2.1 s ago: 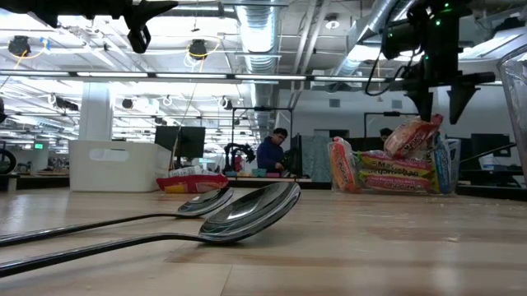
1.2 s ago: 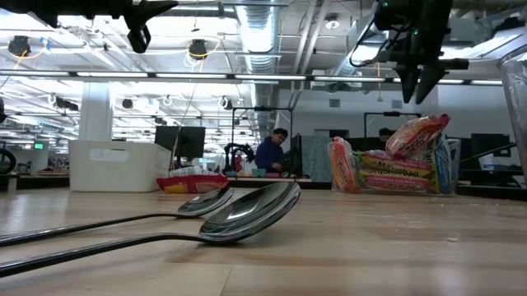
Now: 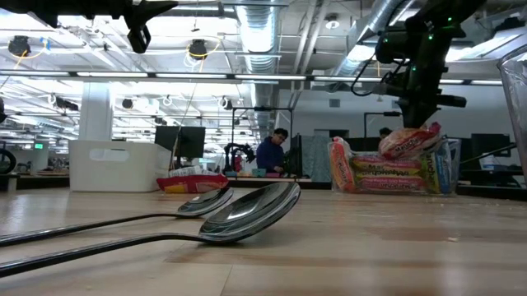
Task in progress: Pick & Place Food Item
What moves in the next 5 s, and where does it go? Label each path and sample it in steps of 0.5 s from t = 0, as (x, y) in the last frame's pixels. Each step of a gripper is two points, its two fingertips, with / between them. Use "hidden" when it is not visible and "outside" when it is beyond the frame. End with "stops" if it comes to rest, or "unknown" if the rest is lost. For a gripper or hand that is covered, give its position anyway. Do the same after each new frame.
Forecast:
robot's left gripper: (176, 2)/outside (176, 2)/outside (176, 2)/outside (176, 2)/outside (176, 2)/outside (176, 2)/outside outside outside outside outside outside
robot's right gripper: (406, 137)/(406, 137) (395, 135)/(395, 135) (413, 139)/(413, 139) (415, 131)/(416, 131) (406, 118)/(413, 119) (352, 58)/(358, 62) (343, 45)/(348, 50) outside outside outside outside

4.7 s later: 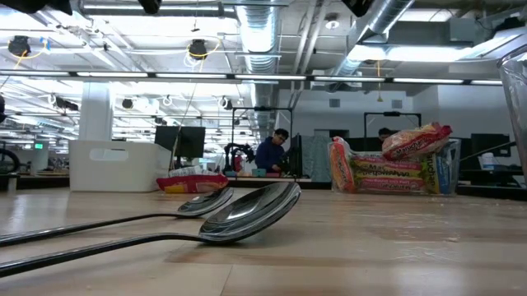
robot's left gripper: outside outside outside outside outside (150, 105)/(150, 105) (139, 145)/(139, 145) (199, 36)/(199, 36) (223, 49)/(223, 49) (181, 146)/(181, 146) (171, 182)/(172, 182)

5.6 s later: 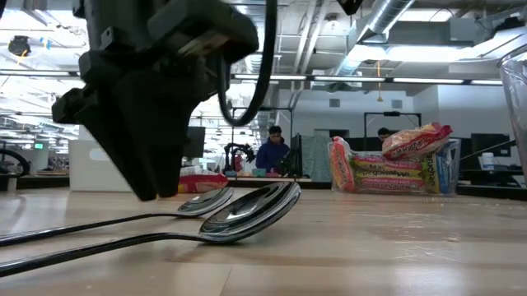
metal spoon: (124, 218) (124, 218) (124, 218) (124, 218) (123, 218) (121, 217) (119, 216) (117, 215) (115, 214) (86, 206) (86, 206)
robot's left gripper: (154, 196)/(171, 193) (158, 202)/(173, 198) (163, 201)/(177, 198) (159, 202)/(173, 200) (155, 209)/(168, 207) (143, 220)/(156, 218) (133, 224)/(145, 224) (127, 225)/(129, 225) (129, 226)/(133, 227) (98, 199)/(100, 199) (112, 192)/(115, 193)

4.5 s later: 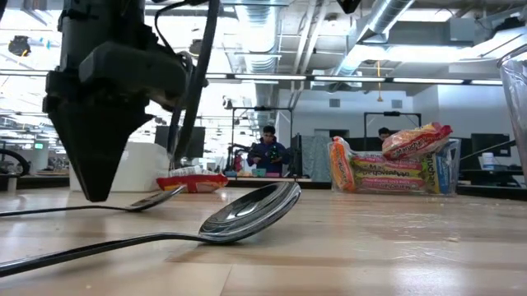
metal spoon: (86, 206) (86, 206) (86, 206) (86, 206) (86, 206) (86, 206) (94, 188) (115, 143) (157, 59) (165, 42) (146, 63)
robot's left gripper: (98, 199)/(100, 199) (112, 192)/(115, 193) (108, 191)/(113, 193) (82, 216)/(85, 219) (93, 208)/(96, 210) (97, 208)/(97, 208) (104, 208)/(104, 208) (140, 142)/(140, 142) (184, 48)/(184, 48) (171, 43)/(172, 42) (149, 63)/(149, 63)

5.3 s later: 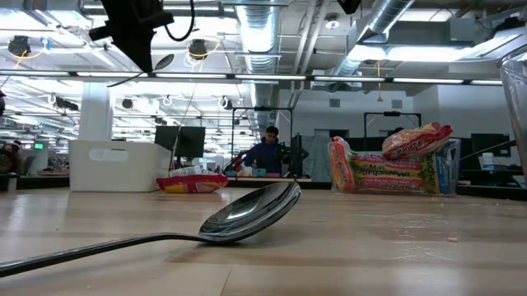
metal spoon: (143, 72) (148, 81) (139, 124) (121, 161) (116, 167) (115, 169) stops
robot's left gripper: (147, 71)/(147, 71) (150, 76)/(151, 76) (144, 122)/(145, 122) (127, 161)/(128, 161) (123, 167)/(126, 167) (125, 166)/(131, 166) (137, 164)/(139, 163) (145, 148)/(145, 148) (173, 85)/(173, 85) (196, 60)/(196, 60) (195, 139)/(195, 139)

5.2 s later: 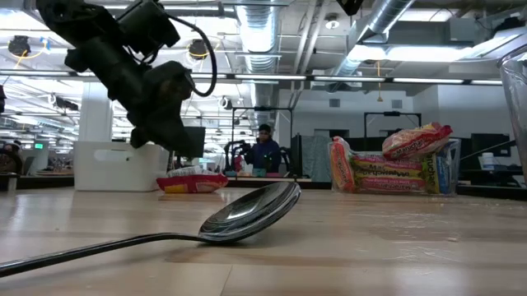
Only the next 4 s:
robot's left gripper: (193, 153)/(193, 153) (188, 156)/(188, 156) (156, 175)/(156, 175) (125, 187)/(125, 187) (166, 128)/(166, 128) (211, 63)/(211, 63) (224, 107)/(224, 107) (208, 146)/(208, 146) (205, 147)/(205, 147)

